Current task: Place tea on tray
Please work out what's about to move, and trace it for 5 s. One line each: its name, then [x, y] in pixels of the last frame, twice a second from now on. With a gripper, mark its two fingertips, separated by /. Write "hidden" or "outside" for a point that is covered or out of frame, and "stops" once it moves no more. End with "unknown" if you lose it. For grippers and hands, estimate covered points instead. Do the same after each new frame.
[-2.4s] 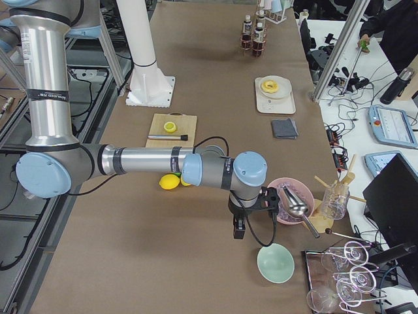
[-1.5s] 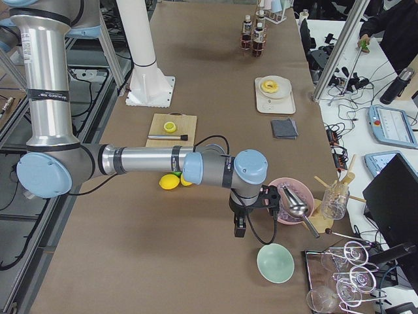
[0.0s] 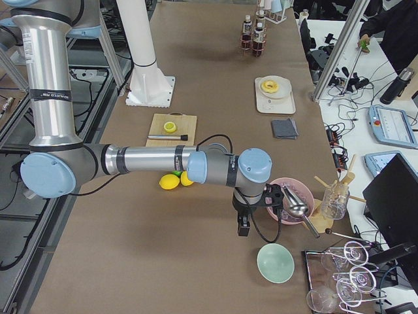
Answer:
robot's left gripper: outside outside outside outside outside outside outside/[237, 1] [239, 4]/[235, 9] [239, 10]/[237, 15] [245, 16]/[243, 21] [249, 16]/[247, 22]

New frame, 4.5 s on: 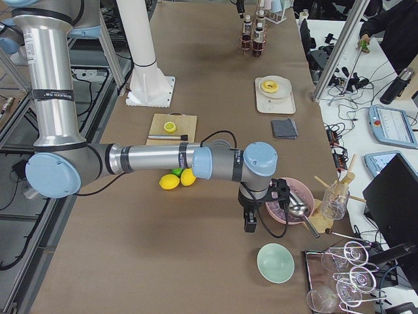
dark tea bottle with white cap: [246, 33] [246, 33] [246, 33] [247, 31] [248, 25] [248, 16] [246, 6] [239, 23] [232, 40] [226, 56] [222, 70]
robot's left gripper: [246, 16]/[244, 21] [249, 16]/[247, 22] [251, 16]/[248, 22] [251, 19]/[250, 22] [251, 17]/[250, 20] outside/[255, 0] outside outside [231, 19]/[231, 21] [230, 40]/[230, 43] [224, 55]/[224, 58]
robot's right gripper: [245, 204]/[247, 228] [245, 204]/[247, 228] [246, 204]/[247, 228] [249, 204]/[251, 228] [251, 204]/[253, 229] [253, 203]/[255, 228] [253, 203]/[256, 227] [254, 203]/[256, 228] [255, 204]/[258, 228] [257, 206]/[261, 231] [257, 207]/[260, 232]

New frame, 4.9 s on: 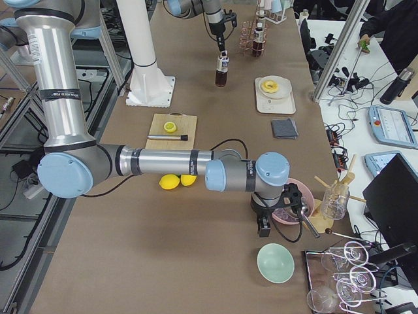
dark tea bottle with white cap: [222, 70] [222, 73] [221, 77] stops
robot's left gripper: [225, 53]/[225, 57] [223, 63]/[223, 66] [223, 64]/[223, 68] [225, 51]/[224, 60] [231, 39]/[228, 48] [238, 34]/[236, 43] [242, 12]/[239, 22] outside outside outside outside
robot's right gripper: [257, 207]/[261, 232] [257, 207]/[260, 232] [258, 206]/[262, 231] [259, 205]/[263, 229] [263, 196]/[267, 220] [268, 173]/[272, 195] [264, 129]/[267, 148] [253, 97]/[254, 113] [240, 69]/[239, 82] [227, 58]/[225, 68] [224, 56]/[222, 65]

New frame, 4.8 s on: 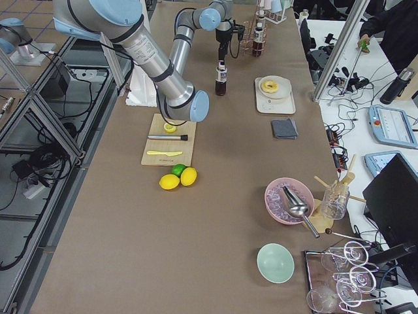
dark tea bottle with white cap: [221, 79] [221, 79] [221, 79] [224, 78] [229, 76] [238, 76] [263, 82] [281, 88] [280, 91] stops
robot's right gripper: [225, 55]/[222, 65] [224, 57]/[222, 67] [223, 59]/[221, 69] [222, 63]/[220, 69] [223, 63]/[222, 67] [238, 59]/[237, 63] [269, 61]/[269, 65] [286, 72]/[286, 76] [284, 76]/[285, 79] [281, 77]/[282, 81] [280, 78]/[281, 82]

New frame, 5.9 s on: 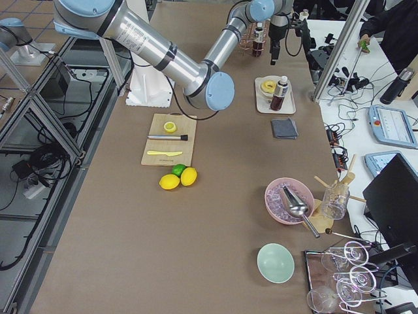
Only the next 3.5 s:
robot's right gripper: [271, 54]/[272, 65] [251, 89]/[254, 100] [252, 147]/[260, 163] [244, 202]/[252, 226] [240, 209]/[246, 235] [242, 207]/[247, 233] [243, 205]/[248, 231] [243, 203]/[248, 229]

